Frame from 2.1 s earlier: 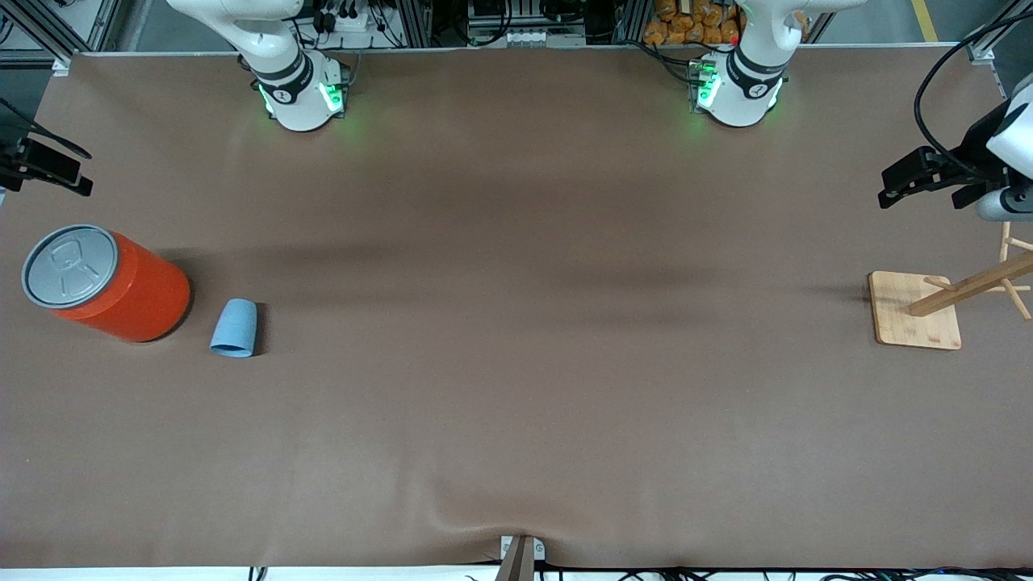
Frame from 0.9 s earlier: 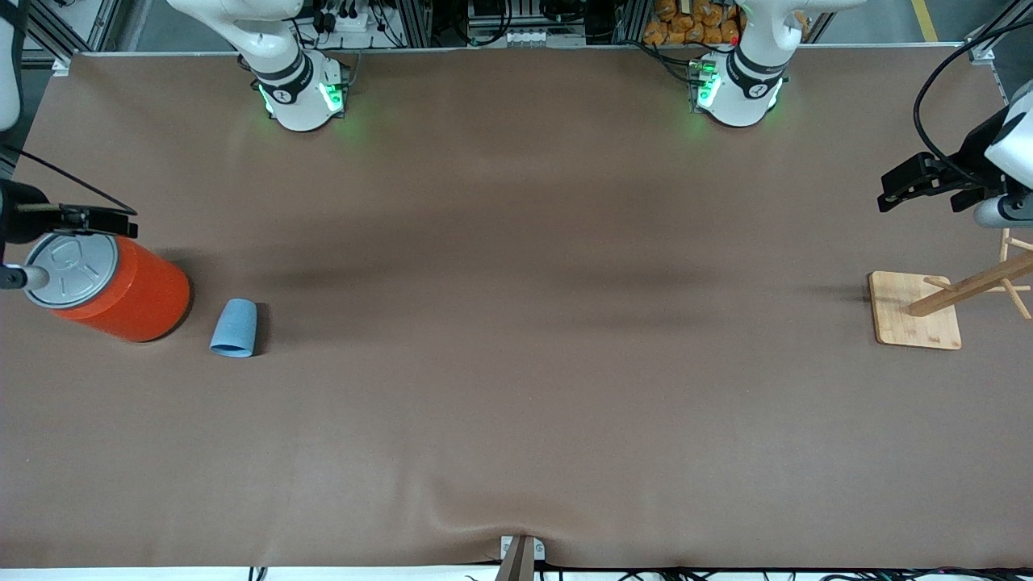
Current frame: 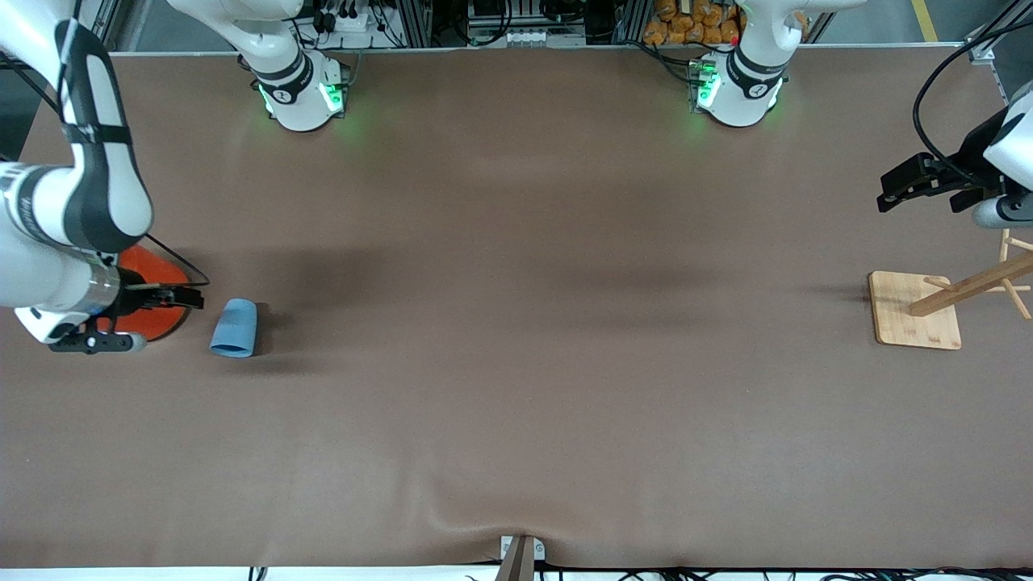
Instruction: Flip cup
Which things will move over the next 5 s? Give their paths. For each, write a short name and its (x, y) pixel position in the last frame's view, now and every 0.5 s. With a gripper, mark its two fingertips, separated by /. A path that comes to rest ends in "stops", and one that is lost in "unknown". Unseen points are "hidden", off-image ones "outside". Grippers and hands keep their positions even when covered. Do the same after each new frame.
light blue cup: (236, 328) (236, 328) (233, 326) (231, 327) (229, 331) (282, 329) (360, 323) (439, 318) (469, 318) (481, 319) (492, 322)
robot's right gripper: (151, 304)/(198, 303) (185, 330)/(228, 328) (204, 332)/(245, 329) (213, 333)/(248, 331) (211, 339)/(245, 330) (217, 353)/(249, 332) (307, 354)/(332, 324) (420, 339)/(433, 305) (487, 331)/(489, 299) stops

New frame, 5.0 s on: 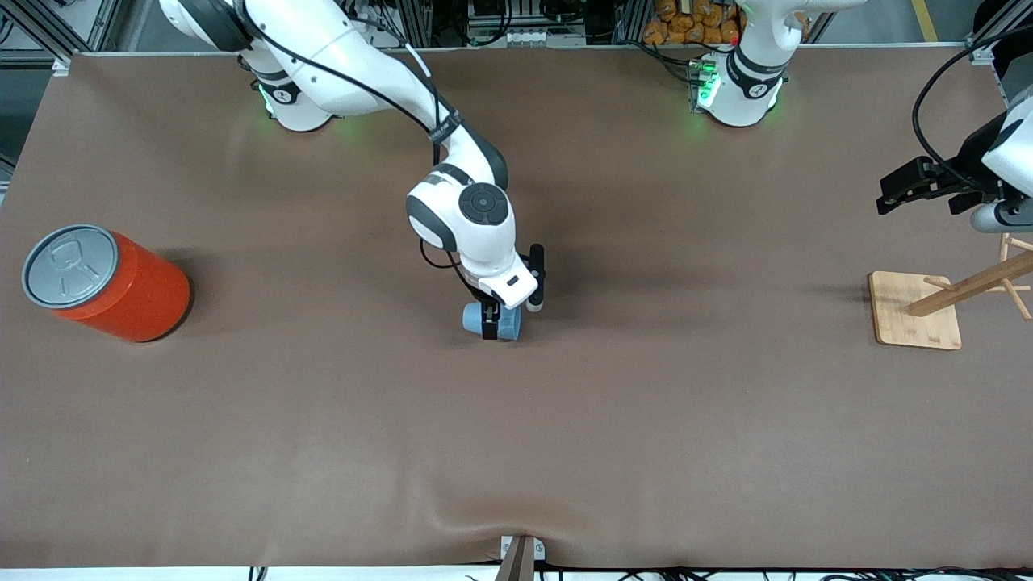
robot's left gripper: (881, 209)/(948, 208) (851, 208)/(908, 212) (769, 262)/(810, 268) (688, 312)/(719, 314) (597, 325)/(620, 329) (555, 339)/(579, 341) (524, 352)/(548, 351) (506, 347)/(530, 347) (493, 341)/(518, 341) (488, 340)/(507, 341) (489, 339)/(492, 340)
robot's right gripper: (491, 335)/(494, 296) (469, 306)/(482, 263) (381, 313)/(412, 272) (247, 331)/(298, 302) (148, 295)/(214, 283) (98, 236)/(164, 234) (53, 205)/(118, 209) (47, 195)/(112, 199) (43, 193)/(108, 198) (45, 195)/(111, 199) (50, 203)/(115, 207)

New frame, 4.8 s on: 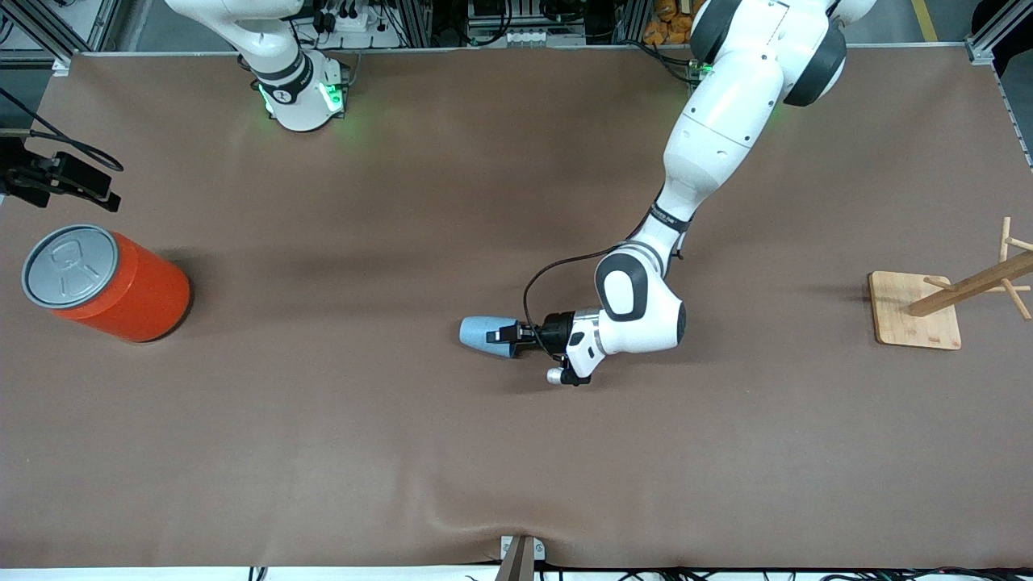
light blue cup: (489, 336) (492, 340) (503, 336) (530, 329) (635, 328) (730, 326) hidden hidden hidden hidden (763, 305)
robot's left gripper: (486, 338)/(500, 339) (487, 339)/(489, 339) (481, 343)/(482, 342) (523, 330)/(526, 330) (644, 321)/(647, 321) (717, 325)/(720, 325) (735, 313)/(739, 313) (738, 311)/(754, 311) (728, 313)/(775, 312) (757, 321)/(811, 316) (778, 319)/(838, 311)

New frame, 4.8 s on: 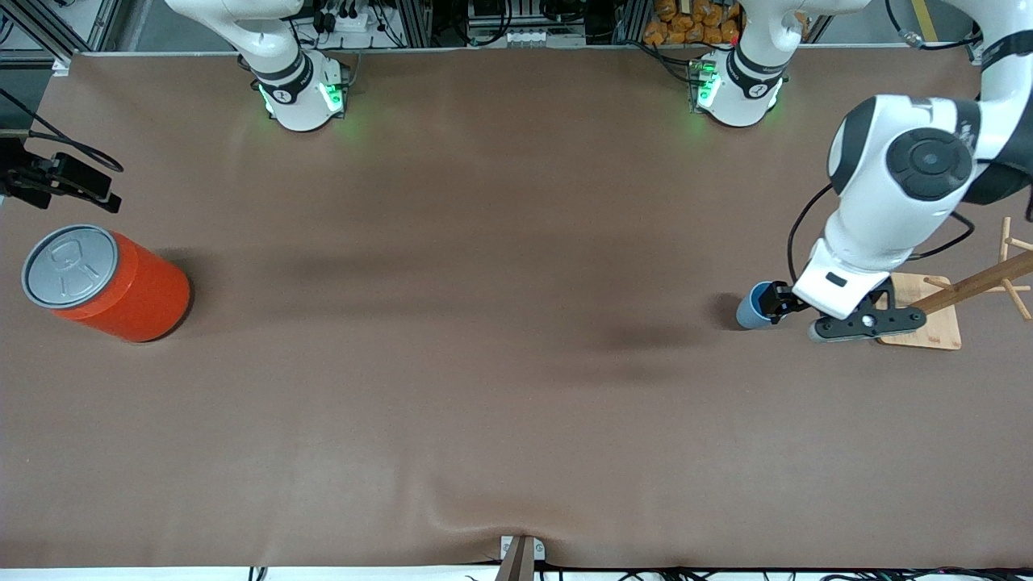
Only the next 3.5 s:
robot's left gripper: (775, 319)/(834, 312) (791, 323)/(851, 315) (830, 288)/(894, 279) (912, 221)/(985, 214) (941, 201)/(1018, 197) (933, 200)/(1007, 195) (922, 202)/(994, 198) (918, 203)/(990, 198)

